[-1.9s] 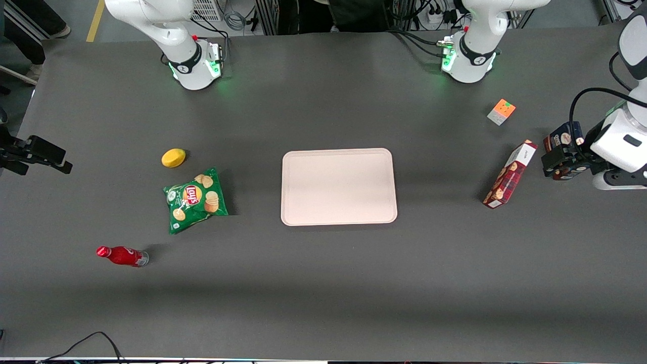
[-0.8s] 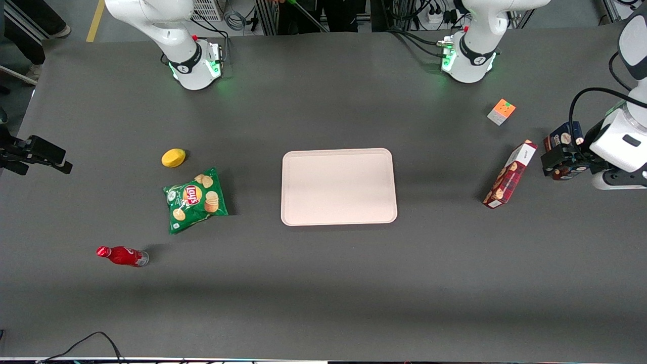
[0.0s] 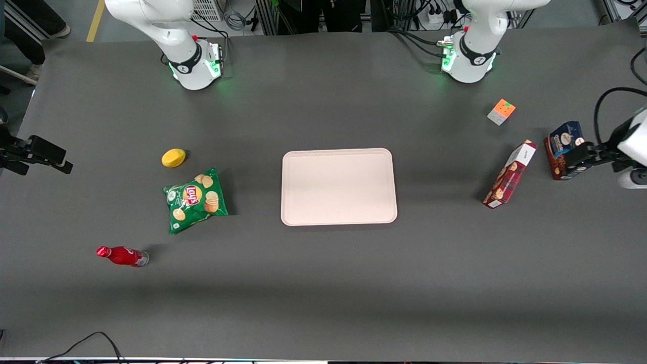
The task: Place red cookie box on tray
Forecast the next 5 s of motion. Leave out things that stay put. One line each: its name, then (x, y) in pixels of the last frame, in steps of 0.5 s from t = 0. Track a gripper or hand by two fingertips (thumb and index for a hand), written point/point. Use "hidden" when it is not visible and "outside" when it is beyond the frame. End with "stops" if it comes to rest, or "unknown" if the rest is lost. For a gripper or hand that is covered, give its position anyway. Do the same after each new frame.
red cookie box: (510, 174) (510, 174) (510, 174) (510, 174) (510, 174) (510, 174) (510, 174) (517, 175) (555, 169) (571, 158) (509, 156)
person's hand: outside outside outside outside outside (344, 3)/(346, 7) (357, 4)/(359, 9) (384, 5)/(385, 10) (398, 8)/(398, 14) (402, 7)/(402, 13) (404, 5)/(405, 11)
gripper: (566, 170)/(609, 169) (576, 159)/(617, 163) (539, 157)/(573, 167) (517, 160)/(546, 173) (502, 160)/(529, 174) (500, 165)/(525, 178) (498, 167)/(521, 180) (508, 177)/(516, 181) (552, 167)/(562, 173) (572, 159)/(583, 164) (504, 162)/(514, 163)

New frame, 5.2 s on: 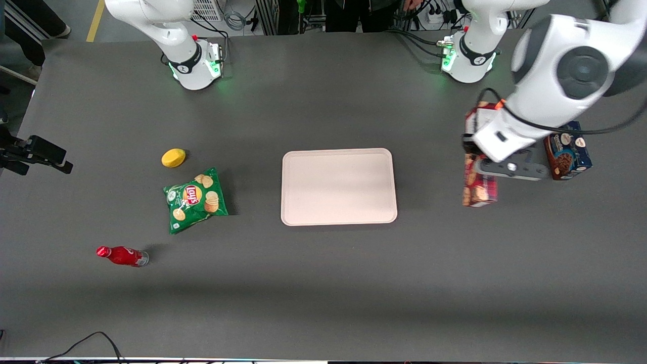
red cookie box: (482, 155) (417, 147) (387, 154) (381, 171) (380, 181) (380, 185) stops
person's hand: (405, 4)/(406, 10) outside outside outside outside (354, 2)/(357, 5) outside outside outside outside outside
gripper: (472, 156)/(482, 157) (404, 145)/(414, 144) (380, 153)/(388, 153) (374, 169)/(382, 169) (376, 182)/(383, 182) (375, 186)/(382, 186) (367, 187)/(390, 185) (366, 190)/(393, 188) (374, 181)/(406, 177) (436, 146)/(478, 146) (527, 140)/(573, 140)

